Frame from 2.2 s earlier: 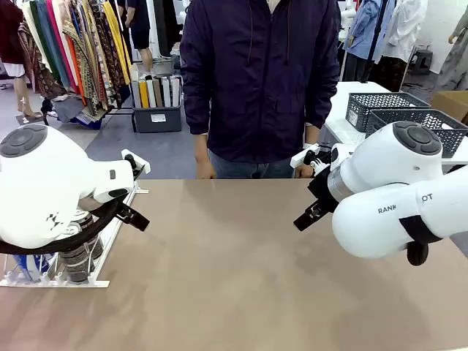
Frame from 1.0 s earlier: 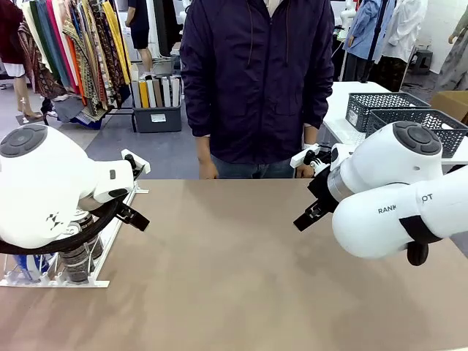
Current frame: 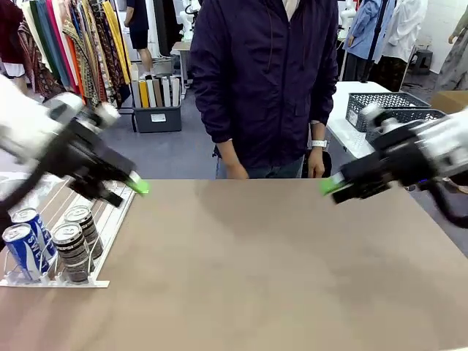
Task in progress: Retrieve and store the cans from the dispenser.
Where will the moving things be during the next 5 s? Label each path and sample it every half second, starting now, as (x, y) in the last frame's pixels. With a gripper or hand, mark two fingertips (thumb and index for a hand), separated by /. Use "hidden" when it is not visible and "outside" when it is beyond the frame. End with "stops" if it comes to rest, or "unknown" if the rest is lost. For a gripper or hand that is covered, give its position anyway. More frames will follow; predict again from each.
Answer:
dark gray plastic basket: (417, 134) (410, 134) (403, 134) (394, 159) (386, 205) (386, 220) stops
hand on the left: (248, 181)/(242, 189) (300, 162)/(298, 170) (352, 143)/(355, 151) (361, 141)/(365, 155) (328, 161)/(331, 185) (323, 165)/(323, 191) (298, 162)/(295, 186) (257, 171)/(253, 189) (215, 181)/(210, 193) (203, 184)/(197, 194) (213, 183)/(207, 193)
hand on the right: (310, 176)/(316, 180) (327, 152)/(333, 152) (344, 127)/(350, 125) (363, 128)/(371, 124) (377, 160)/(388, 156) (375, 166)/(382, 167) (356, 160)/(361, 169) (328, 169)/(332, 178) (299, 179)/(304, 187) (288, 181)/(294, 189) (291, 180)/(296, 187)
robot's left gripper: (140, 188)/(120, 201) outside outside outside outside (31, 182)/outside (70, 193)/(34, 196) (74, 207)/(36, 212) (91, 221)/(52, 225) (83, 230)/(42, 234) (88, 236)/(48, 239)
robot's right gripper: (339, 198)/(328, 184) outside outside stops

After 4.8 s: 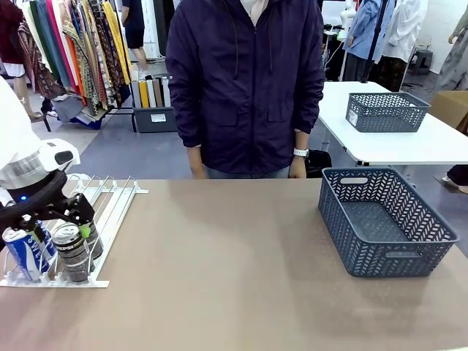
black Pepsi can: (72, 252) (72, 252) (70, 253) (46, 230) (22, 207) (30, 205) (82, 206) (201, 212) (229, 226) (232, 234) (233, 235)
black Pepsi can: (83, 233) (83, 233) (83, 233) (78, 243) (72, 252) stops
hand on the left: (207, 183)/(202, 193) (221, 183)/(216, 193) (227, 184)/(221, 194) (227, 183)/(222, 193) (227, 182)/(222, 192) (229, 182)/(223, 192) (230, 182)/(224, 192) outside outside outside outside
hand on the right: (290, 180)/(295, 187) (292, 181)/(298, 188) (305, 181)/(310, 188) (306, 180)/(311, 188) (306, 180)/(312, 187) (306, 179)/(312, 186) stops
robot's left gripper: (85, 235)/(44, 238) (88, 239)/(56, 241) (86, 242)/(60, 244) (76, 231)/(48, 232) (31, 188)/outside (33, 187)/outside (124, 186)/(97, 182) (235, 203)/(215, 197) (245, 228)/(227, 219) (246, 227)/(223, 216) (247, 200)/(216, 189)

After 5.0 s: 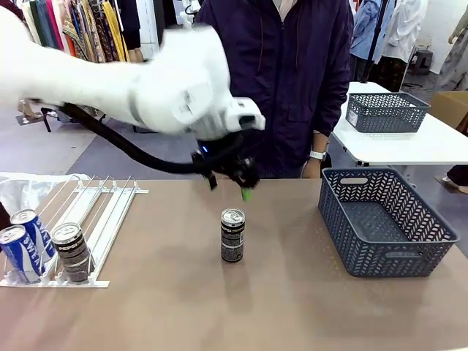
black Pepsi can: (233, 235) (257, 218) (299, 188) (340, 158) (381, 196) stops
hand on the left: outside (274, 163)/(273, 173) (315, 161)/(316, 172) (355, 159)/(358, 170) (379, 180)/(397, 197) (320, 143)/(317, 151) (237, 170)/(232, 178) (199, 181)/(195, 190) (201, 183)/(196, 193) (207, 183)/(202, 192) (217, 184)/(212, 193)
hand on the right: (303, 178)/(308, 186) (304, 178)/(309, 185) (305, 177)/(311, 184) (306, 175)/(312, 182) (317, 174)/(322, 181) (322, 177)/(327, 185) (298, 179)/(303, 187) (287, 181)/(292, 189) (288, 183)/(293, 191) (293, 180)/(298, 188) (301, 178)/(306, 186)
robot's left gripper: (247, 200)/(216, 189) (117, 136)/(94, 155) outside outside outside outside (49, 199)/(11, 224) (75, 234)/(34, 240) (71, 234)/(32, 234) (77, 236)/(39, 237) (89, 239)/(52, 240)

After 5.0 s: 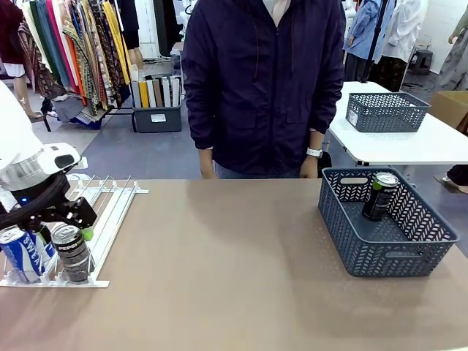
black Pepsi can: (72, 252) (72, 253) (71, 253) (70, 252) (48, 187) (32, 165) (61, 171) (176, 186) (231, 214) (230, 229) (230, 231)
hand on the left: (217, 184)/(212, 193) (230, 183)/(224, 192) (234, 183)/(228, 192) (235, 183)/(230, 192) (234, 182)/(228, 192) (233, 182)/(227, 192) (231, 181)/(225, 191) (231, 181)/(225, 191) outside outside outside
hand on the right: (301, 178)/(306, 186) (311, 179)/(316, 187) (315, 180)/(321, 187) (316, 181)/(321, 188) (314, 180)/(319, 187) (312, 179)/(317, 186) (310, 179)/(316, 186) stops
robot's left gripper: (89, 239)/(52, 240) (89, 241)/(52, 242) (83, 246)/(58, 246) (83, 245)/(58, 244) (63, 181)/(35, 178) (48, 158)/(17, 156) (64, 164)/(35, 161) (213, 181)/(192, 176) (243, 214)/(225, 206) (241, 232)/(224, 221) (245, 230)/(221, 215)

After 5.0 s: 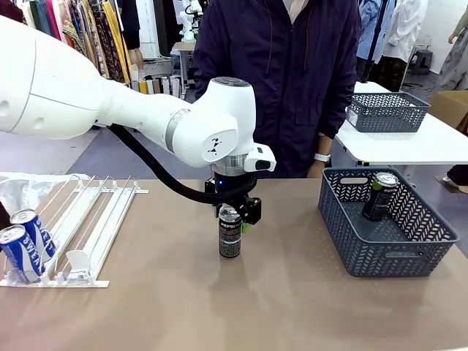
black Pepsi can: (230, 231) (230, 231) (242, 224) (304, 199) (369, 208) (365, 211) stops
hand on the left: outside (245, 165)/(244, 174) (248, 202)/(230, 226) (298, 186)/(309, 207) (357, 179)/(367, 202) (319, 150)/(320, 162) (223, 176)/(219, 185) (203, 181)/(198, 190) (241, 176)/(238, 188) (305, 168)/(306, 186) (331, 179)/(333, 203)
hand on the right: (307, 179)/(312, 186) (307, 180)/(312, 187) (310, 178)/(315, 185) (314, 176)/(319, 183) (315, 176)/(319, 183) (309, 178)/(314, 185) (290, 180)/(295, 187) (287, 180)/(293, 187) (322, 170)/(331, 182) (378, 155)/(393, 172) (393, 176)/(409, 186)
robot's left gripper: (245, 230)/(221, 215) (227, 157)/(195, 149) (74, 136)/(55, 156) outside outside outside outside outside outside (7, 226)/outside (28, 241)/outside

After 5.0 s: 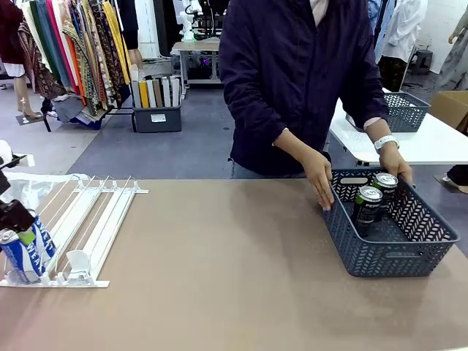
black Pepsi can: (380, 196) (398, 154) (392, 131) (394, 127) stops
black Pepsi can: (365, 211) (407, 162) (410, 137) (417, 134) stops
blue Pocari Sweat can: (21, 254) (21, 254) (21, 254) (20, 254) (15, 246) (0, 217) hidden hidden (103, 174) (228, 212) (238, 223)
blue Pocari Sweat can: (34, 236) (34, 236) (34, 236) (35, 236) (33, 240) (22, 253) stops
dark gray plastic basket: (388, 222) (412, 170) (414, 139) (417, 134) stops
dark gray plastic basket with white label: (388, 112) (388, 112) (388, 112) (388, 112) (388, 112) (388, 112) (388, 112) (388, 112) (388, 112) (388, 112) (409, 70)
hand on the left: (331, 179)/(333, 203) (388, 153)/(390, 163) (418, 135)/(416, 140) (410, 132)/(409, 140) (318, 146)/(318, 160) (211, 183)/(206, 192) (200, 185)/(195, 195) (236, 181)/(231, 190) (310, 156)/(305, 166) (375, 107)/(372, 118) (401, 80)/(398, 88)
hand on the right: (393, 176)/(409, 186) (388, 142)/(403, 137) (374, 121)/(386, 114) (375, 117)/(384, 111) (345, 134)/(350, 124) (300, 180)/(306, 187) (289, 184)/(294, 192) (299, 174)/(304, 180) (309, 168)/(312, 170) outside (363, 72)/(367, 64)
robot's left gripper: (28, 241)/outside (34, 247)/outside (33, 251)/(1, 249) (27, 253)/(7, 251) (23, 248)/(2, 246) outside outside outside (125, 165)/(107, 162) (236, 207)/(216, 205) (249, 222)/(229, 219)

